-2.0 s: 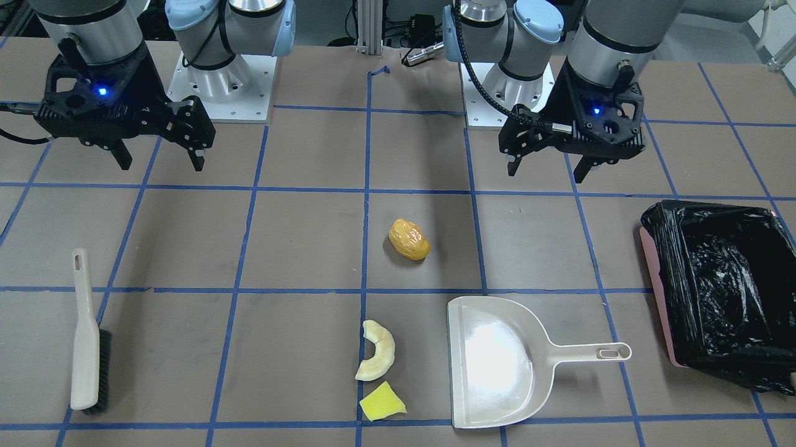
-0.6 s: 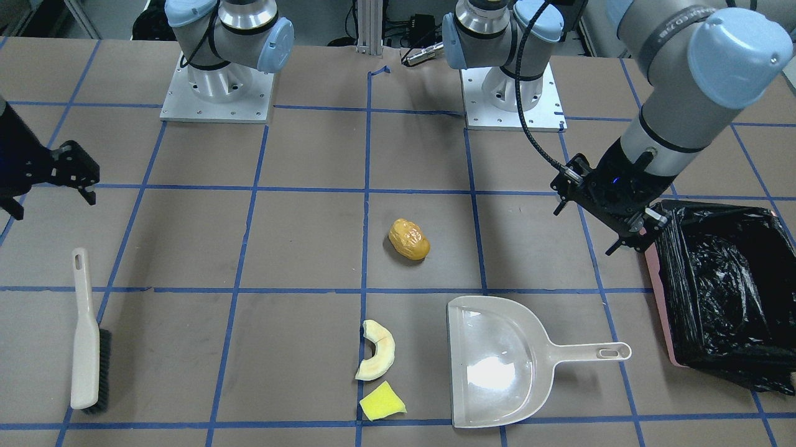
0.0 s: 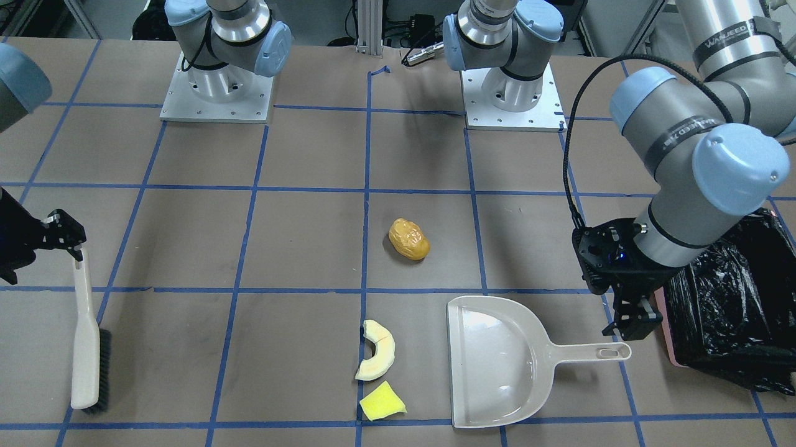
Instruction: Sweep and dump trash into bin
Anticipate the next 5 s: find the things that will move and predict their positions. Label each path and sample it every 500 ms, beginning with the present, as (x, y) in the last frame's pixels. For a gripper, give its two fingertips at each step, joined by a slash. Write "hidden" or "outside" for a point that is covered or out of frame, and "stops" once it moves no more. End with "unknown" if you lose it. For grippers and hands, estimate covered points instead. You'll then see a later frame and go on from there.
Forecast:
white hand brush: (87, 340) (87, 340) (87, 340) (90, 339) (99, 337) (162, 344) (226, 351) (278, 355) (318, 356) (358, 356) (399, 347)
pale curved fruit slice: (378, 350) (378, 350) (378, 350) (378, 350) (378, 350) (378, 350) (378, 350) (379, 350) (382, 351) (384, 351) (412, 341)
yellow sponge piece: (382, 401) (382, 401) (382, 401) (382, 401) (382, 401) (382, 401) (382, 401) (383, 401) (386, 401) (389, 401) (426, 394)
robot's left gripper: (603, 330)/(583, 280) (590, 355)/(579, 305) (586, 368)/(575, 318) (576, 374)/(565, 325) (568, 373)/(557, 324) (560, 373)/(550, 325) (556, 372)/(547, 329) (550, 359)/(547, 344) (548, 353)/(547, 349) stops
robot's right gripper: (78, 257)/(18, 277) (90, 281)/(35, 302) (104, 278)/(52, 296) (97, 282)/(72, 291) (93, 279)/(78, 284) (151, 283)/(136, 286) (235, 283)/(221, 285) (296, 299)/(281, 300) (337, 301)/(324, 301) (367, 298)/(353, 297) (425, 299)/(412, 297)

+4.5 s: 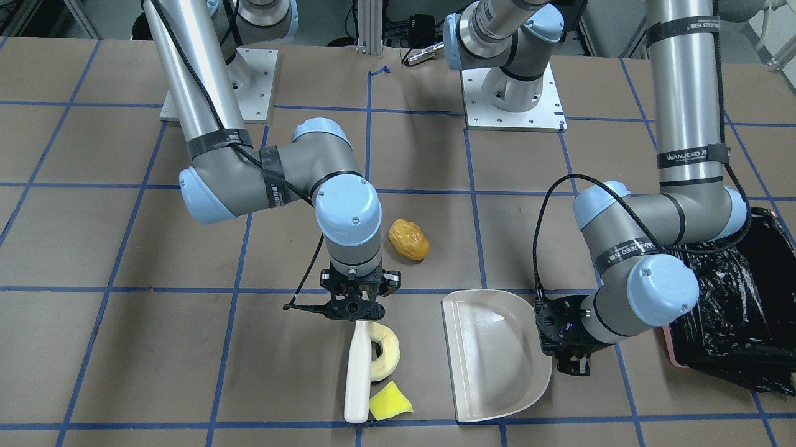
white hand brush: (359, 356) (400, 347) (441, 338) (466, 329) (420, 321) (378, 305) (360, 273) (356, 263) (352, 252) (357, 238) (372, 230)
white dustpan: (507, 354) (507, 354) (507, 354) (507, 354) (507, 354) (507, 354) (507, 349) (506, 335) (504, 319) (497, 287) (497, 273)
pale curved fruit slice: (384, 351) (413, 341) (442, 330) (466, 321) (467, 321) (468, 320) (467, 316) (466, 304) (465, 290) (460, 260) (460, 247)
yellow sponge piece: (389, 401) (428, 394) (466, 386) (497, 380) (497, 380) (496, 380) (495, 375) (492, 361) (488, 345) (480, 313) (481, 297)
robot's left gripper: (546, 351)/(545, 346) (546, 351)/(545, 346) (546, 351)/(545, 346) (546, 351)/(545, 346) (547, 351)/(546, 346) (547, 351)/(546, 346) (546, 351)/(546, 346) (546, 348)/(545, 344) (540, 323)/(539, 319) (530, 291)/(529, 288) (529, 276)/(529, 272)
robot's right gripper: (368, 298)/(355, 297) (427, 299)/(414, 297) (473, 285)/(460, 283) (489, 268)/(475, 266) (440, 262)/(425, 260) (385, 238)/(371, 237) (361, 209)/(348, 209) (356, 203)/(343, 203) (356, 197)/(343, 197) (364, 185)/(352, 184) (381, 178)/(370, 177)

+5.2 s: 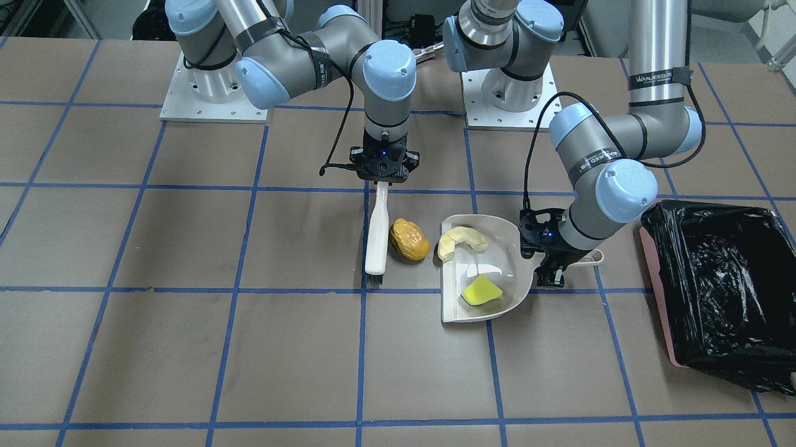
white hand brush: (378, 227) (417, 242) (428, 249) (419, 250) (410, 252) (329, 270) (226, 292) (123, 315) (89, 326) (91, 330) (94, 331)
white dustpan: (496, 267) (496, 267) (500, 269) (505, 271) (511, 274) (573, 259) (653, 238) (732, 218) (776, 190) (791, 177) (794, 180)
orange-brown potato: (409, 240) (444, 252) (463, 262) (473, 271) (483, 280) (556, 268) (648, 251) (740, 233) (786, 211) (789, 236) (777, 304)
pale curved fruit slice: (460, 241) (478, 244) (490, 248) (498, 255) (506, 262) (566, 244) (641, 219) (717, 193) (764, 168) (762, 190) (731, 254)
yellow sponge piece: (481, 291) (482, 290) (488, 293) (498, 298) (508, 304) hidden hidden hidden hidden hidden (755, 256)
robot's left gripper: (531, 273)/(530, 270) (532, 272)/(532, 269) (532, 272)/(532, 269) (541, 274)/(541, 270) (546, 279)/(545, 275) (559, 280)/(558, 276) (636, 256)/(634, 252) (755, 205)/(751, 201) outside outside outside
robot's right gripper: (389, 182)/(378, 181) (428, 198)/(416, 197) (458, 204)/(447, 202) (470, 203)/(458, 200) (440, 201)/(428, 198) (358, 202)/(344, 200) (231, 230)/(215, 229) (131, 255)/(115, 255) (113, 268)/(97, 268) (116, 274)/(101, 274) (117, 276)/(102, 276)

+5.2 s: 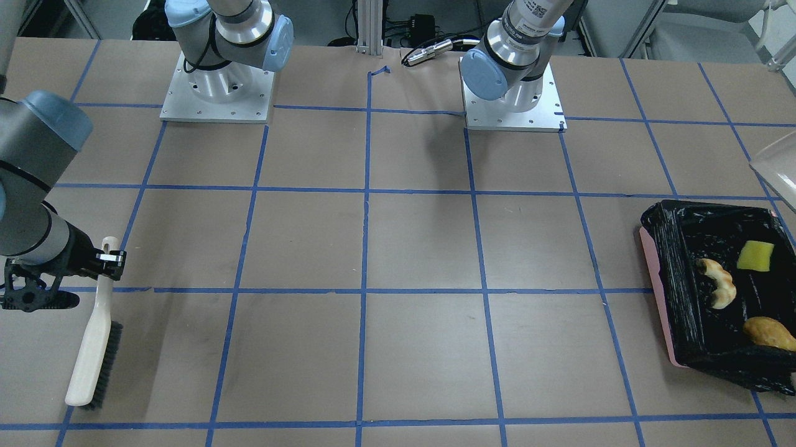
white dustpan: (795, 181) (780, 200) (743, 226) (660, 268) (577, 309) (528, 335) (519, 342) (516, 345) stops
robot's left gripper: outside outside outside (676, 267)/(675, 262) (598, 320)/(597, 315) (565, 344)/(564, 340) (556, 353)/(554, 340) (555, 359)/(551, 332) (552, 327)/(544, 297) (556, 260)/(530, 227) (572, 194)/(529, 173)
robot's right gripper: (118, 276)/(104, 276) (122, 276)/(107, 276) (122, 275)/(108, 275) (129, 276)/(97, 276) (111, 275)/(62, 274) (79, 226)/(8, 224) (149, 193)/(78, 191) (201, 175)/(135, 177) (209, 161)/(145, 163) (205, 160)/(139, 160) (205, 159)/(140, 157)

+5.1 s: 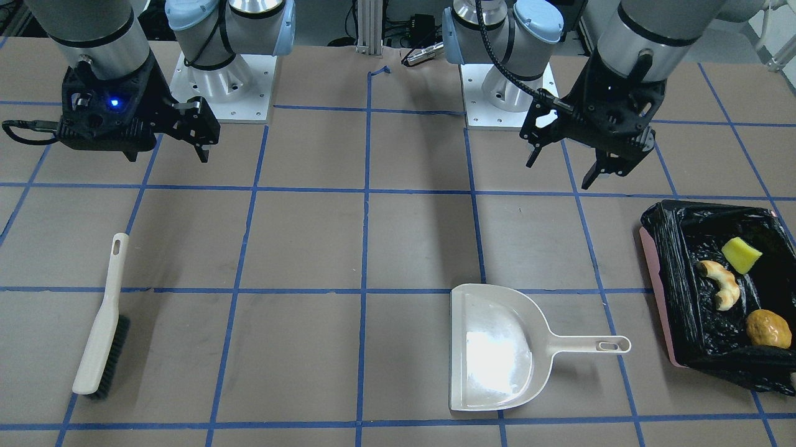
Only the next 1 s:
robot's left gripper: (578, 185)/(531, 166) (597, 158)/(540, 150) (589, 159)/(532, 152)

